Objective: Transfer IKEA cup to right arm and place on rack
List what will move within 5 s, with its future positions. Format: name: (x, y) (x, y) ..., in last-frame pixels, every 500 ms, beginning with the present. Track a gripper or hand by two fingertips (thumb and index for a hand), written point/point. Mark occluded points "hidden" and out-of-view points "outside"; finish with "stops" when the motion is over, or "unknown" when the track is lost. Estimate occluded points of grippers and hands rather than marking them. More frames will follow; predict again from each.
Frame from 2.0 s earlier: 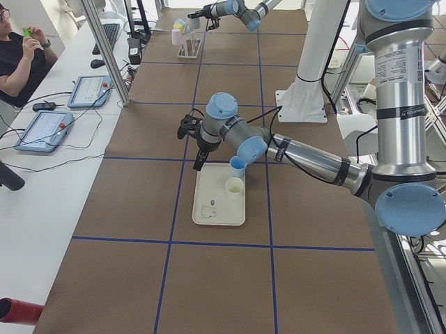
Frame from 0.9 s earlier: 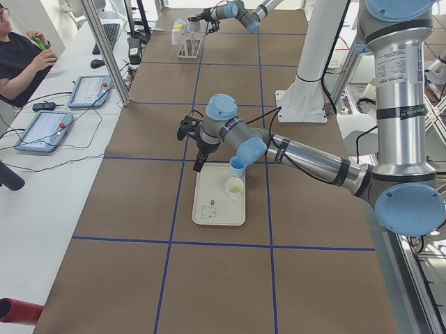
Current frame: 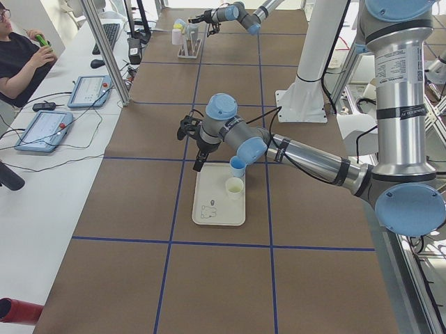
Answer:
green-handled reacher stick: (38, 38) (34, 30) (29, 23) (27, 22) (26, 22) (25, 23) (29, 30) (27, 21) (29, 22) (30, 24) (29, 26)
hand on the left: (47, 47)/(53, 52) (44, 47)/(50, 52) (41, 47)/(47, 53) (43, 47)/(49, 53) (44, 47)/(51, 53) (45, 46)/(52, 52) (38, 39)/(44, 45) (42, 45)/(49, 51) (44, 46)/(51, 51) stops
hand on the right: (33, 37)/(27, 31) (33, 36)/(26, 31) (32, 35)/(26, 31) (32, 35)/(25, 30) (31, 34)/(25, 28) (31, 34)/(25, 27) (31, 34)/(26, 29) (31, 28)/(27, 20) (32, 29)/(26, 21) (32, 30)/(25, 23) (30, 32)/(23, 25)
robot's left gripper: (197, 169)/(205, 150) (197, 169)/(205, 151) (197, 170)/(204, 151) (196, 169)/(202, 149) (204, 179)/(208, 160) (219, 194)/(222, 175) (225, 204)/(228, 185) (230, 202)/(233, 185) (231, 196)/(232, 192) (229, 192)/(229, 191) (217, 180)/(217, 180)
robot's right gripper: (196, 17)/(190, 20) (196, 14)/(189, 17) (197, 17)/(189, 14) (204, 35)/(195, 24) (211, 44)/(201, 35) (216, 48)/(207, 42) (221, 54)/(211, 48) (221, 55)/(211, 49) (221, 56)/(211, 49) (221, 56)/(211, 50) (220, 58)/(209, 52)

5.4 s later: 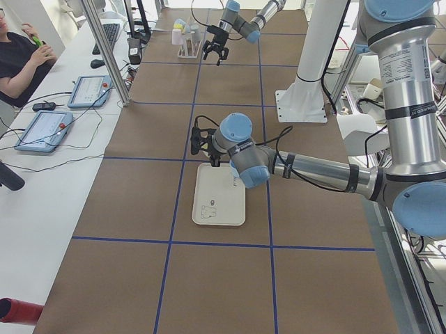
robot's left gripper: (210, 153)/(210, 153) (206, 109)/(206, 108) (214, 78)/(214, 77) (220, 74)/(220, 73) (227, 74)/(227, 74) (228, 74)/(228, 74) (229, 75)/(228, 75) (229, 76)/(228, 74) (225, 82)/(221, 67) (222, 101)/(221, 84) (221, 122)/(223, 105)
robot's right gripper: (218, 65)/(206, 60) (225, 71)/(211, 67) (230, 72)/(216, 70) (233, 72)/(218, 70) (234, 72)/(219, 70) (236, 72)/(220, 70) (236, 72)/(221, 70) (234, 73)/(223, 71) (232, 74)/(221, 72) (223, 73)/(212, 70) (216, 59)/(205, 55)

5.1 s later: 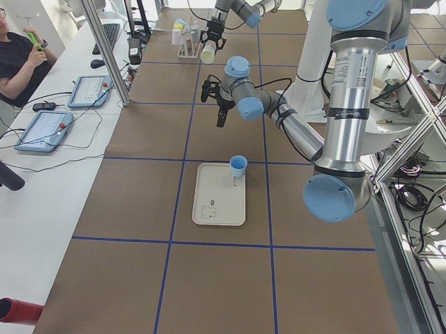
pale cream cup: (208, 54) (197, 27) (194, 22) (193, 22) (192, 23) (192, 25) (192, 27) (192, 28) (192, 30) (192, 32) (193, 34)
hand on the left: (38, 45)/(45, 55) (46, 53)/(53, 60) (44, 50)/(51, 57) (40, 44)/(48, 53) (42, 45)/(48, 55) (42, 47)/(47, 56) (37, 45)/(43, 54) (35, 45)/(42, 54) (38, 49)/(45, 57) (41, 53)/(47, 60) (38, 48)/(45, 54)
robot's left gripper: (219, 126)/(222, 110) (208, 148)/(215, 131) (206, 150)/(214, 134) stops
robot's right gripper: (215, 55)/(204, 51) (202, 26)/(191, 22) (195, 9)/(187, 8) (197, 12)/(189, 13) (195, 14)/(188, 16) (195, 18)/(187, 19) (195, 20)/(188, 21) (195, 21)/(188, 22) (195, 22)/(188, 24) (195, 23)/(188, 25) (196, 26)/(189, 28)

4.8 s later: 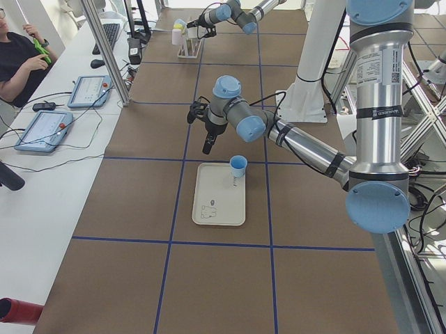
light blue cup: (238, 166) (238, 166) (238, 166) (238, 166) (238, 166) (238, 166) (238, 166) (238, 166) (238, 166) (236, 162) (231, 154)
hand on the left: (43, 55)/(49, 61) (33, 41)/(41, 46) (32, 45)/(40, 48) (30, 49)/(40, 51) (29, 52)/(39, 53) (30, 54)/(41, 55) (31, 56)/(42, 58) (33, 56)/(43, 57) (35, 56)/(44, 57) (37, 54)/(44, 55) (38, 50)/(45, 53)
robot's left gripper: (206, 153)/(213, 137) (206, 153)/(213, 136) (206, 153)/(213, 136) (206, 154)/(213, 137) (206, 155)/(212, 139) (211, 161)/(215, 143) (228, 165)/(229, 148) (234, 172)/(234, 156) (238, 173)/(238, 162) (240, 172)/(240, 170) (239, 175)/(239, 174)
robot's right gripper: (196, 25)/(188, 27) (196, 27)/(189, 29) (196, 26)/(189, 29) (194, 26)/(185, 28) (193, 30)/(184, 29) (202, 44)/(190, 37) (209, 56)/(198, 47) (213, 59)/(201, 51) stops

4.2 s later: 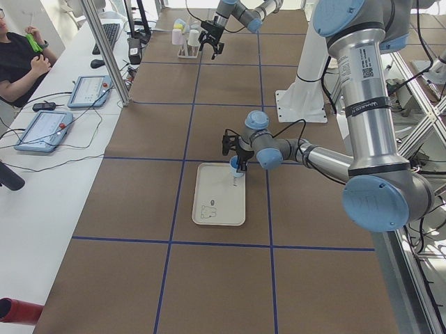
light blue cup: (238, 166) (234, 159) (229, 151) (224, 144) hidden hidden hidden hidden hidden hidden hidden
hand on the left: (36, 56)/(44, 56) (37, 53)/(45, 54) (39, 49)/(46, 52) (40, 45)/(47, 50) (40, 48)/(47, 53) (40, 51)/(47, 56) (41, 52)/(47, 57) (41, 50)/(48, 55) (42, 48)/(49, 52) (42, 51)/(49, 56) (42, 55)/(49, 60)
robot's left gripper: (239, 173)/(239, 164) (240, 174)/(240, 173) (235, 172)/(235, 171) (226, 146)/(226, 145) (220, 103)/(220, 103) (231, 80)/(231, 80) (232, 77)/(232, 76) (233, 76)/(233, 76) (235, 78)/(235, 77) (236, 79)/(235, 78) (233, 82)/(232, 73)
robot's right gripper: (213, 59)/(201, 51) (213, 59)/(201, 51) (214, 60)/(203, 52) (220, 66)/(207, 60) (230, 75)/(216, 71) (234, 74)/(219, 71) (236, 73)/(221, 71) (239, 74)/(224, 72) (241, 75)/(226, 73) (240, 75)/(227, 74) (237, 75)/(226, 73)

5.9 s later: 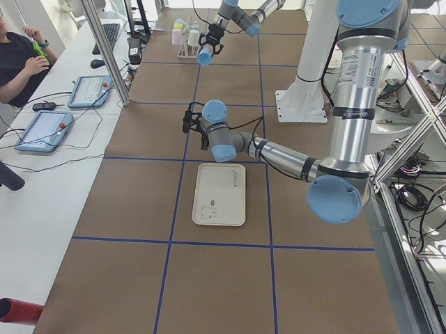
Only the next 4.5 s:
light blue cup: (205, 57) (203, 41) (201, 24) (199, 9) (198, 13) (197, 16) (196, 19) (196, 23) (196, 26) (197, 26)
hand on the left: (40, 56)/(48, 61) (37, 52)/(45, 58) (34, 47)/(43, 55) (32, 44)/(41, 53) (37, 50)/(45, 56) (41, 57)/(50, 60) (44, 59)/(52, 61) (43, 58)/(51, 59) (42, 57)/(50, 58) (40, 54)/(46, 57)
robot's left gripper: (204, 145)/(207, 127) (191, 187)/(199, 168) (188, 196)/(198, 177) stops
robot's right gripper: (211, 59)/(201, 54) (204, 26)/(195, 22) (203, 3)/(196, 3) (201, 4)/(194, 5) (198, 6)/(191, 7) (197, 9)/(191, 10) (197, 10)/(191, 12) (197, 11)/(191, 13) (198, 10)/(190, 13) (194, 12)/(185, 12)

